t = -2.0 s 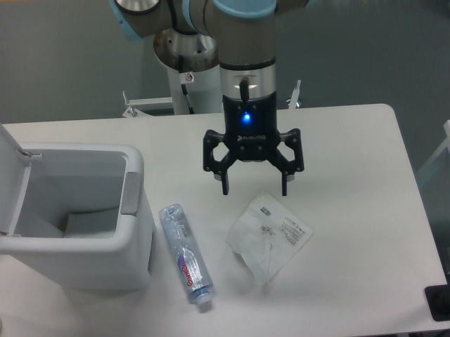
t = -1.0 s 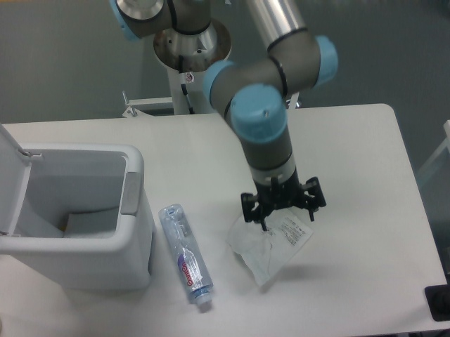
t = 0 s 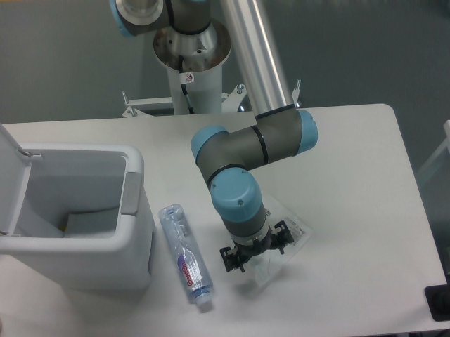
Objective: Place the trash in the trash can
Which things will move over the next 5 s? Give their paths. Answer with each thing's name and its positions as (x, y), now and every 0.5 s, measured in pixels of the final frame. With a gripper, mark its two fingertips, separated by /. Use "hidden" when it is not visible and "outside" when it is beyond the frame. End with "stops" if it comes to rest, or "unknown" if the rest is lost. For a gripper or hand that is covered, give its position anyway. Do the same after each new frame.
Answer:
white plastic wrapper: (269, 237) (269, 237) (269, 236) (271, 229) (226, 193) (176, 152) (109, 146) (57, 143) (71, 175) (84, 200) (89, 215)
gripper: (280, 251)/(244, 268) (276, 250)/(242, 266) (259, 254)/(259, 254) (277, 251)/(277, 251) (283, 208)/(283, 208) (195, 133)/(195, 133) (101, 119)/(101, 119) (66, 136)/(66, 136) (85, 178)/(85, 178) (109, 206)/(109, 206) (144, 184)/(84, 182)

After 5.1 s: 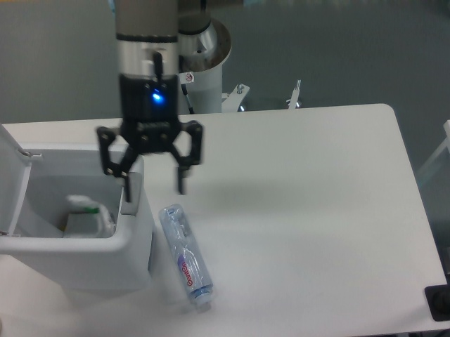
white plastic wrapper: (90, 218) (82, 228) stops
clear plastic bottle: (186, 253) (186, 253) (186, 253) (186, 253) (186, 253) (186, 253) (186, 253) (186, 253) (186, 253) (201, 241) (236, 219)
gripper: (177, 182)/(117, 189) (268, 233)/(221, 255) (276, 272)/(235, 294) (249, 284)/(208, 298) (237, 294)/(197, 306) (232, 303)/(193, 314) (226, 303)/(192, 312) (217, 304)/(195, 311) (211, 303)/(195, 307) (212, 304)/(198, 308) (300, 283)/(285, 291)

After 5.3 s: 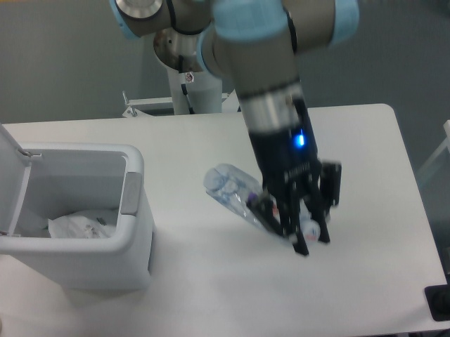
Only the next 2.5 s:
clear plastic bottle: (259, 204) (190, 171) (130, 173) (78, 203) (73, 213) (96, 207)
gripper: (322, 239)/(306, 249) (259, 180)/(237, 188) (133, 204)/(103, 209) (90, 241)/(57, 247) (80, 250)/(41, 256) (127, 218)/(57, 228)

